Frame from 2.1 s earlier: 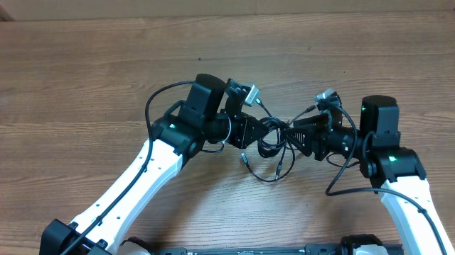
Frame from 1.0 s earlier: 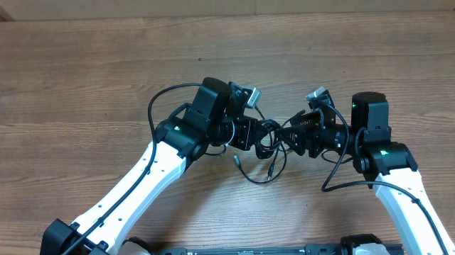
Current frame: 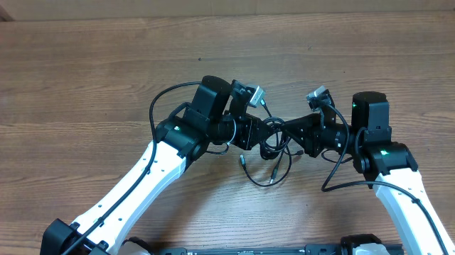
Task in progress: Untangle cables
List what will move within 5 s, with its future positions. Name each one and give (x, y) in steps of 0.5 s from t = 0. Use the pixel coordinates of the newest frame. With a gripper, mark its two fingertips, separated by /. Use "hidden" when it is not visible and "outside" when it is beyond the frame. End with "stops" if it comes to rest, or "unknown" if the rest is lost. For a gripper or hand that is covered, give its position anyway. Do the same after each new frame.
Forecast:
tangled black cable bundle: (272, 143) (272, 143) (271, 150) (267, 161) (265, 160) (269, 154) (281, 141) (295, 142) (291, 147) (280, 144) (271, 141)
robot's left gripper: (272, 131)/(272, 132) (271, 132)/(271, 133) (265, 145)/(265, 145) (261, 155)/(261, 155) (260, 153)/(260, 153) (261, 150)/(261, 150) (267, 139)/(267, 139) (284, 134)/(284, 135) (283, 137)/(283, 137) (282, 134)/(282, 134) (277, 131)/(277, 131)
robot's right gripper: (283, 127)/(284, 126) (284, 126)/(284, 126) (294, 121)/(294, 121) (309, 117)/(309, 117) (279, 125)/(298, 117) (273, 129)/(295, 118) (303, 112)/(323, 108) (307, 116)/(319, 109) (309, 118)/(319, 110) (316, 115)/(326, 109) (315, 119)/(326, 113)

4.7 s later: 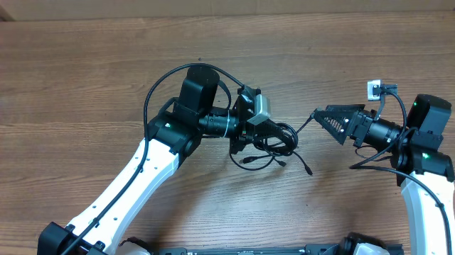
tangled black cable bundle: (276, 142) (269, 141) (268, 141) (272, 140) (273, 141) (274, 143) (277, 143) (280, 139) (281, 130) stops
robot's left gripper: (282, 132)/(282, 132) (275, 131)/(275, 131) (275, 131)/(275, 131) (277, 130)/(278, 130) (279, 132)/(279, 132) (281, 133)/(281, 133) (279, 132)/(279, 134) (270, 120)/(277, 146) (252, 116)/(262, 141) (261, 115)/(267, 139) (273, 133)/(273, 133)
robot's right gripper: (316, 115)/(326, 109) (314, 120)/(327, 115) (304, 140)/(316, 125) (286, 152)/(294, 132) (287, 145)/(293, 131) (289, 139)/(289, 138) (289, 139)/(289, 138) (290, 136)/(290, 136) (297, 123)/(297, 122) stops

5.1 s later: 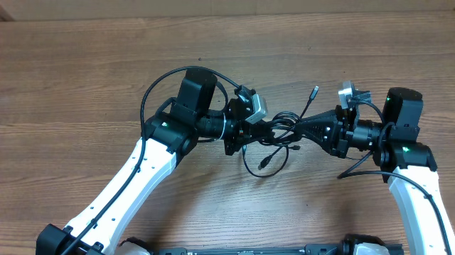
tangled black cable bundle: (280, 133) (277, 130) (270, 127) (268, 126) (266, 124) stops
robot's left gripper: (273, 132)/(273, 133) (265, 124)/(265, 124) (256, 121)/(256, 121) (255, 123)/(255, 123) (253, 121)/(253, 121) (258, 118)/(258, 119) (258, 119)/(258, 119) (259, 117)/(259, 117) (258, 119)/(258, 119) stops
robot's right gripper: (297, 125)/(297, 125) (297, 123)/(297, 123) (300, 115)/(300, 115) (304, 112)/(302, 107) (300, 95)/(300, 96) (280, 112)/(284, 106) (281, 110)/(283, 107) (273, 115)/(275, 112) stops

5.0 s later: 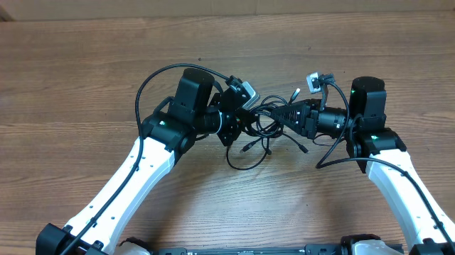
tangled black cable bundle: (267, 122) (265, 123) (264, 122) (263, 121) (262, 120) (264, 121) (268, 127) (265, 134) (264, 127) (258, 142) (250, 133)
robot's left gripper: (255, 118)/(255, 118) (254, 117)/(254, 117) (253, 116)/(253, 117) (252, 116)/(252, 116) (252, 116)/(252, 116) (253, 112)/(253, 112) (254, 117)/(255, 118) (250, 127)/(250, 128) (245, 128)/(245, 128) (246, 140)/(246, 140) (234, 129)/(234, 129)
robot's right gripper: (273, 113)/(275, 111) (273, 113)/(274, 112) (274, 112)/(274, 112) (275, 111)/(275, 111) (275, 112)/(275, 112) (273, 107)/(273, 107) (276, 112)/(276, 112) (275, 100)/(275, 100) (277, 79)/(277, 79) (289, 71)/(289, 78) (272, 93)/(276, 100)

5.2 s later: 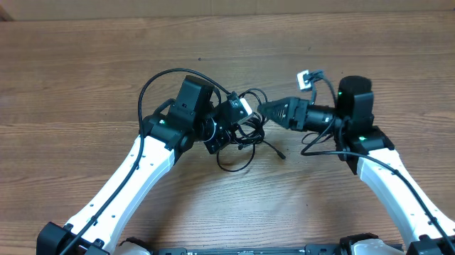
tangled black cable bundle: (247, 129) (251, 129) (253, 127) (253, 127) (252, 129) (251, 129) (252, 126) (248, 128) (248, 128) (244, 126) (239, 123)
robot's left gripper: (235, 128)/(236, 128) (237, 129)/(237, 129) (240, 125)/(240, 126) (241, 127)/(241, 127) (242, 126)/(242, 126) (238, 125)/(238, 125) (235, 126)/(235, 126) (235, 126)/(235, 126) (236, 124)/(236, 125) (236, 123)/(236, 123) (229, 120)/(229, 120)
robot's right gripper: (260, 109)/(266, 111) (262, 114)/(267, 114) (262, 118)/(267, 117) (265, 118)/(265, 118) (257, 113)/(257, 113) (257, 117)/(257, 117) (284, 96)/(284, 96) (289, 95)/(288, 103) (261, 117)/(267, 118) (254, 122)/(261, 122) (252, 126)/(258, 126)

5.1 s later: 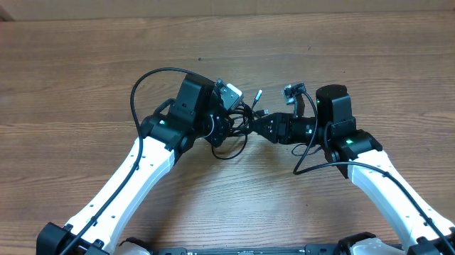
tangled black cable bundle: (237, 123) (242, 121) (246, 123) (245, 123) (246, 124) (247, 125) (248, 127) (249, 129) (251, 131) stops
robot's left gripper: (228, 120)/(228, 120) (234, 119)/(234, 119) (241, 123)/(241, 123) (247, 126)/(247, 126) (247, 127)/(247, 127) (249, 128)/(249, 129) (249, 129)/(250, 129) (250, 131)/(250, 131) stops
robot's right gripper: (252, 126)/(258, 126) (252, 126)/(258, 125) (253, 120)/(260, 120) (256, 116)/(263, 115) (256, 115)/(264, 115) (258, 115)/(262, 115) (260, 116)/(260, 116) (261, 122)/(261, 122) (263, 128)/(263, 128) stops

